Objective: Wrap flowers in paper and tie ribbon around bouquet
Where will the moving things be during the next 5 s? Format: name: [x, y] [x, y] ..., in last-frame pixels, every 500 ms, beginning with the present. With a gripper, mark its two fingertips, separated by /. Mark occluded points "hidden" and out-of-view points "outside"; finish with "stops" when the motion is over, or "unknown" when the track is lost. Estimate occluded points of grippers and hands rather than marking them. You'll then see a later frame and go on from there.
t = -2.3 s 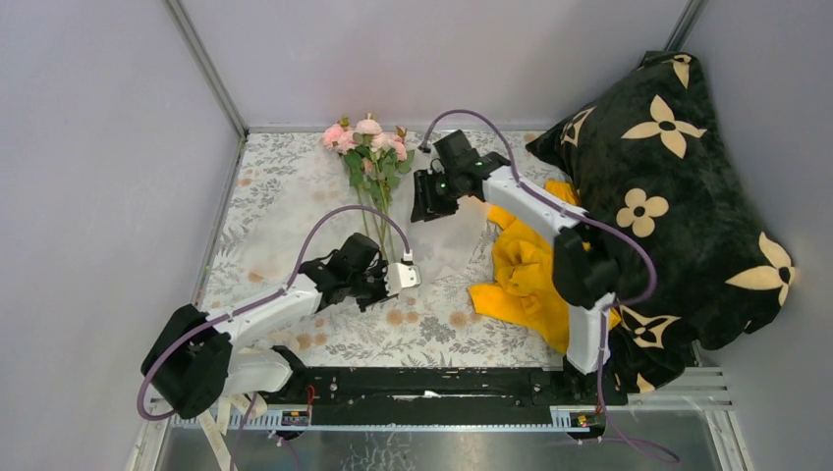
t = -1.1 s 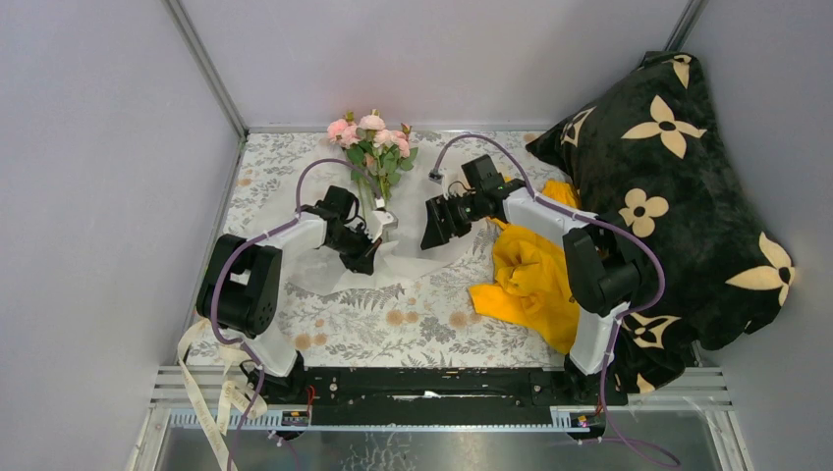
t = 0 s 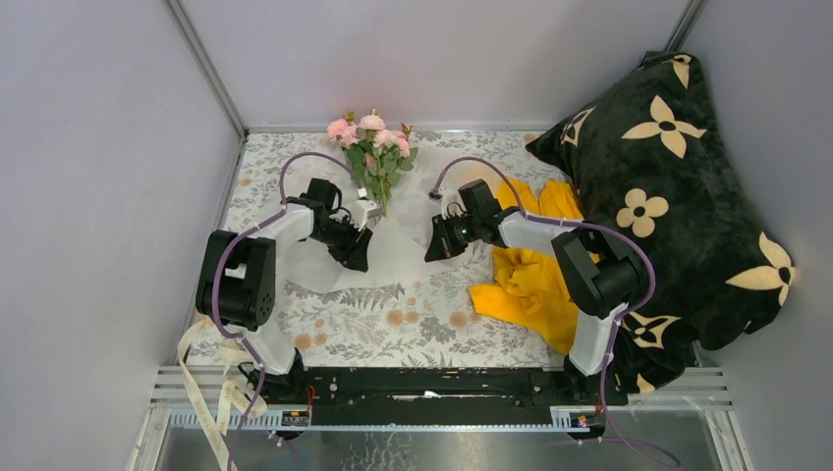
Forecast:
white wrapping paper: [380, 219] [380, 219] [380, 219] [380, 218] [380, 217] [380, 217] [378, 217] [369, 218] [360, 219] [349, 219] [346, 219]
robot's left gripper: [361, 261]/[368, 269] [342, 270]/[355, 282] [323, 266]/[337, 280] [391, 255]/[399, 264] [393, 256]/[403, 263] [394, 256]/[404, 263] [392, 241]/[404, 250] [398, 233]/[410, 239] [396, 231]/[409, 234] [382, 225]/[395, 223] [367, 191]/[383, 190]
robot's right gripper: [426, 258]/[426, 258] [432, 256]/[432, 256] [434, 254]/[434, 254] [436, 253]/[436, 253] [450, 242]/[470, 244] [453, 253]/[474, 260] [465, 251]/[465, 251] [458, 243]/[458, 243] [412, 237]/[412, 237] [393, 253]/[393, 253] [389, 260]/[389, 260]

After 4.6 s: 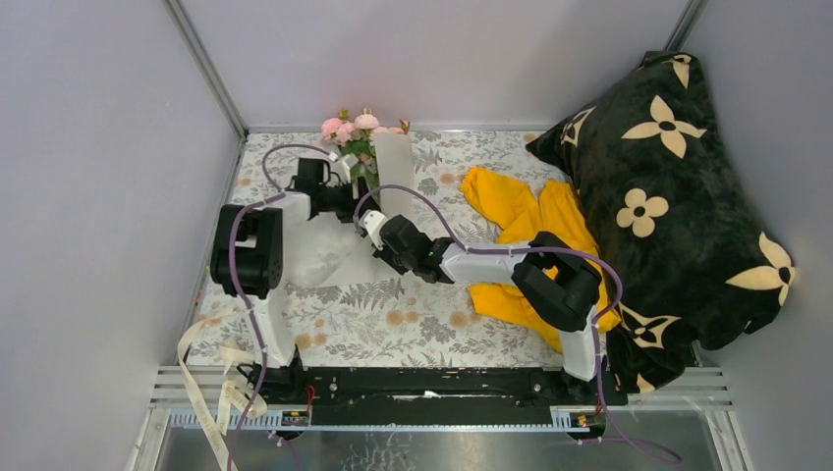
pink flower bouquet: [367, 167] [367, 167] [367, 167] [364, 169] [363, 170] [364, 172] [401, 183] [410, 184] [412, 183] stops
white wrapping paper: [346, 219] [346, 219] [346, 219] [346, 220] [346, 221] [348, 223] [376, 236] stops
robot's left gripper: [372, 217]/[386, 214] [368, 191]/[383, 189] [372, 197]/[374, 197] [358, 208]/[358, 208] [357, 215]/[357, 215] [356, 216]/[356, 216] [396, 232]/[396, 232] [389, 230]/[389, 230] stops
robot's right gripper: [392, 255]/[392, 255] [389, 260]/[389, 260] [389, 260]/[389, 260] [383, 276]/[393, 253] [404, 237]/[422, 234] [396, 240]/[396, 240] [434, 263]/[434, 263] [433, 242]/[447, 244] [433, 228]/[433, 228] [445, 231]/[445, 231] [430, 237]/[432, 236]

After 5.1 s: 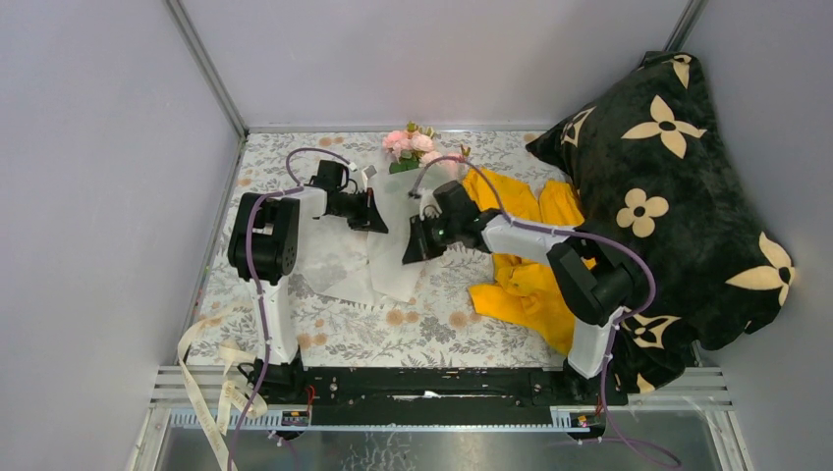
white wrapping paper: [379, 234] [379, 235] [377, 235] [375, 234] [374, 234] [374, 234] [374, 234] [382, 230] [397, 223] [411, 216] [418, 215]
robot's left gripper: [385, 229]/[385, 229] [385, 232]/[385, 232] [385, 234]/[385, 234] [374, 226]/[386, 225] [286, 247]/[309, 231] [300, 274]/[319, 253] [322, 296]/[342, 273] [330, 286]/[339, 276] [337, 274]/[337, 274] [396, 250]/[396, 250] [412, 276]/[412, 276]
robot's right gripper: [405, 260]/[405, 260] [434, 287]/[434, 287] [390, 274]/[390, 274] [395, 296]/[395, 296] stops

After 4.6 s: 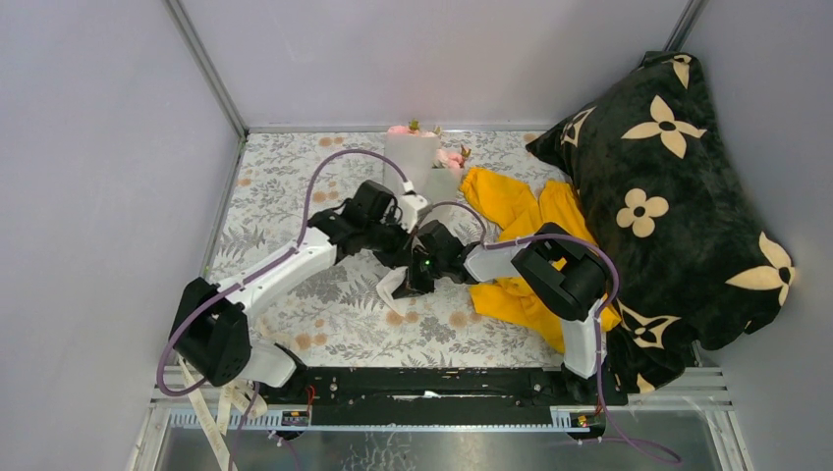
pink flower bouquet: [419, 183] [422, 183] [423, 187] [423, 187] [423, 187] [423, 187] [423, 187] [419, 191] [416, 194] [415, 196] [409, 201]
white wrapping paper: [415, 215] [419, 215] [419, 220] [419, 220] [419, 220] [417, 221] [414, 225] [410, 228] [409, 231] [409, 234] [407, 239]
robot's left gripper: [413, 263]/[413, 263] [411, 280]/[411, 280] [404, 292]/[404, 292] [404, 292]/[404, 292] [404, 292]/[404, 292] [404, 292]/[404, 292] [405, 260]/[408, 269] [393, 276]/[393, 276] [392, 298]/[393, 305] [399, 288]/[401, 302] [389, 306]/[389, 306]
robot's right gripper: [393, 295]/[393, 295] [402, 293]/[402, 293] [430, 271]/[432, 273] [432, 214]/[451, 228] [441, 221]/[464, 237] [441, 234]/[441, 234] [443, 234]/[443, 234] stops

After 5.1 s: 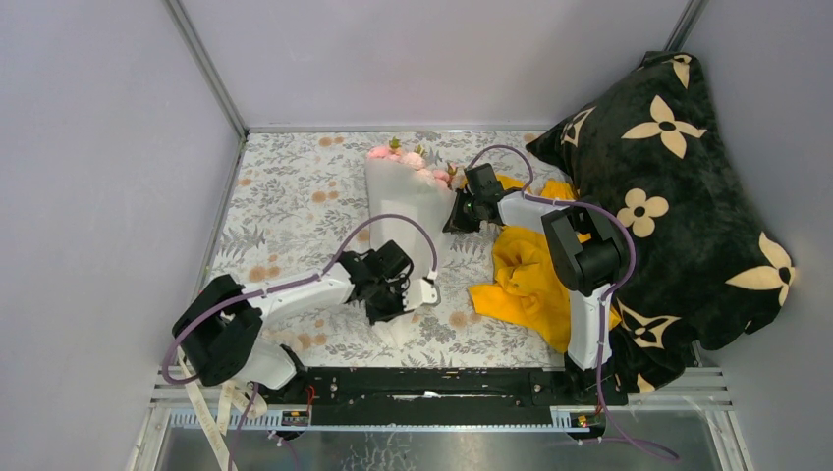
cream ribbon: [216, 386] [216, 386] [216, 386] [216, 386] [216, 386] [216, 386] [216, 386] [219, 383] [231, 363] [309, 255] [333, 257]
robot's left gripper: [389, 321]/[389, 321] [395, 322]/[394, 333] [394, 320]/[393, 333] [396, 315]/[394, 332] [300, 238]/[323, 261] [193, 298]/[225, 302] [201, 299]/[226, 312] [207, 311]/[229, 328] [240, 290]/[240, 290] [306, 86]/[306, 86] [306, 155]/[306, 155]
robot's right gripper: [446, 229]/[446, 229] [438, 223]/[452, 227] [433, 241]/[459, 250] [427, 246]/[427, 246] [427, 246]/[427, 246] [430, 246]/[430, 246] stops

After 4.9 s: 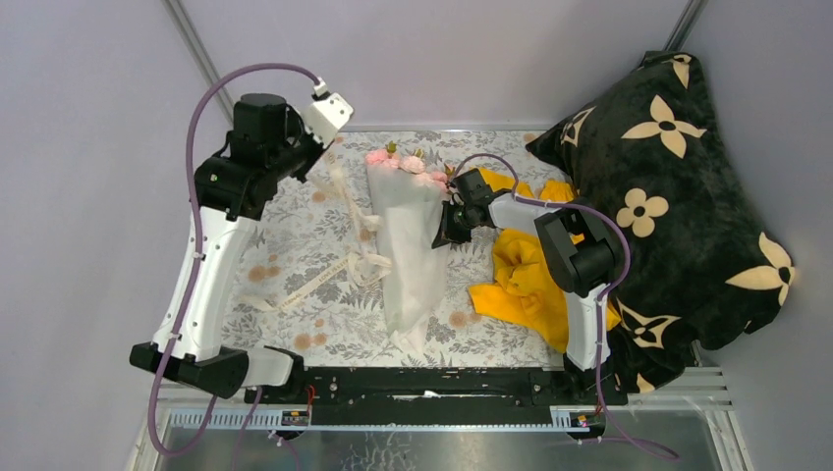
pink flower bouquet: [407, 206] [410, 206] [410, 206] [410, 206] [410, 206] [410, 208] [400, 198] [397, 183] [395, 183] [397, 191] [398, 196]
white wrapping paper: [409, 251] [411, 252] [411, 252] [411, 252] [411, 252] [411, 254] [403, 236] [397, 224] [396, 222] [399, 228] [401, 234]
cream ribbon: [338, 258] [302, 252] [277, 248] [252, 244] [237, 242] [242, 242] [270, 243] [299, 262] [314, 270] [323, 273] [333, 276]
robot's left gripper: [311, 147]/[311, 147] [186, 178]/[186, 178] [205, 196]/[239, 211] [301, 280]/[316, 308] [302, 284]/[312, 300] [327, 291]/[327, 291] [361, 336]/[361, 336] [444, 359]/[444, 359] [470, 319]/[470, 319] [475, 268]/[472, 305] [413, 239]/[428, 274]
robot's right gripper: [434, 247]/[434, 247] [436, 247]/[436, 247] [437, 247]/[437, 247] [437, 247]/[437, 247] [438, 248]/[438, 248] [437, 249]/[437, 249] [427, 222]/[427, 222] [418, 202]/[418, 202] [413, 197]/[413, 197] [416, 208]/[416, 208] [420, 215]/[420, 215]

